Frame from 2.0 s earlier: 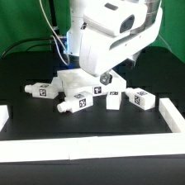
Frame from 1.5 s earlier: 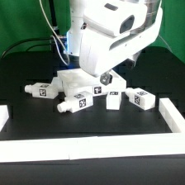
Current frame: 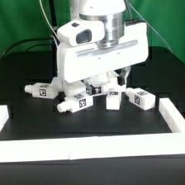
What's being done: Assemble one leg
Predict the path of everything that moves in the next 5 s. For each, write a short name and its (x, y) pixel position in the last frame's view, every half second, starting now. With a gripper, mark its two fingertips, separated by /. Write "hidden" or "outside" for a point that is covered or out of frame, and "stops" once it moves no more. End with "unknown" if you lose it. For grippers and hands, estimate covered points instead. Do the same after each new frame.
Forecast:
white table leg: (141, 98) (141, 98) (141, 98) (141, 98) (141, 98) (141, 98) (141, 98) (141, 98) (141, 97) (142, 96) (154, 82)
gripper: (94, 93)/(119, 85) (93, 98)/(120, 92) (100, 104)/(127, 98) (100, 107)/(124, 101) (110, 105)/(114, 104) (112, 104)/(112, 104) (121, 96)/(131, 94) (138, 100)/(161, 92) (128, 104)/(152, 96) (139, 97)/(150, 95) (151, 84)/(161, 82)

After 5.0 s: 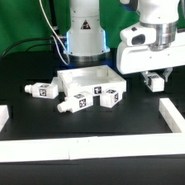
white table leg: (154, 82) (158, 83) (165, 82) (167, 81) stops
gripper: (151, 84)/(161, 82) (155, 85)/(165, 83) (164, 83)/(174, 82) (157, 81)/(175, 78) (133, 81)/(157, 75) (132, 77)/(158, 73) (119, 80)/(147, 76) (101, 86)/(128, 84) (97, 95)/(124, 94) (103, 95)/(130, 94) (102, 96)/(129, 96)

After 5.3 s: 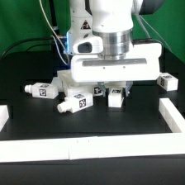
white table leg: (116, 97) (119, 96) (144, 87) (143, 84) stops
gripper: (109, 96)/(122, 96) (116, 95)/(128, 95) (140, 86)/(151, 85) (138, 84)/(149, 83) (136, 85)/(153, 84) (114, 75)/(141, 72) (115, 75)/(142, 72) (83, 90)/(111, 87) (74, 90)/(102, 88) (59, 95)/(86, 96) (60, 100)/(86, 101)

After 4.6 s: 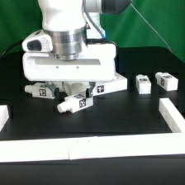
white table leg: (76, 102) (75, 102) (75, 101) (76, 103) (47, 105) (33, 109) (29, 111) stops
gripper: (58, 96)/(85, 97) (61, 102)/(87, 102) (65, 103)/(81, 104) (71, 105)/(84, 106) (39, 107)/(52, 107) (19, 114)/(32, 115) (12, 114)/(39, 115) (35, 76)/(65, 76) (38, 75)/(68, 75) (49, 71)/(75, 70) (50, 70)/(76, 69)

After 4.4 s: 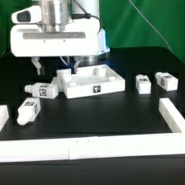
white table leg: (42, 90) (42, 90) (42, 90) (42, 90) (42, 90) (42, 90) (39, 91) (31, 91) (28, 91) stops
white square tabletop: (91, 81) (91, 81) (91, 81) (91, 81) (91, 81) (91, 81) (90, 82) (89, 83) (94, 82) (103, 80) (108, 89)
gripper: (45, 73)/(71, 73) (50, 70)/(76, 69) (55, 67)/(79, 66) (50, 72)/(74, 72) (51, 79)/(74, 79) (48, 84)/(71, 85) (56, 84)/(64, 84) (59, 84)/(61, 84) (69, 74)/(71, 74) (68, 78)/(70, 78) (70, 80)/(72, 80)

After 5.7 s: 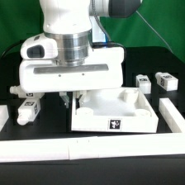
white square tabletop: (113, 110) (117, 112) (133, 119) stops
gripper: (72, 107)/(75, 107) (76, 111)/(79, 111) (89, 120)/(92, 120) (87, 122)/(94, 122) (92, 100)/(122, 99) (104, 91)/(134, 90) (141, 84)/(169, 85) (133, 77)/(160, 79) (128, 76)/(154, 79) (140, 78)/(166, 78) (135, 78)/(160, 79)

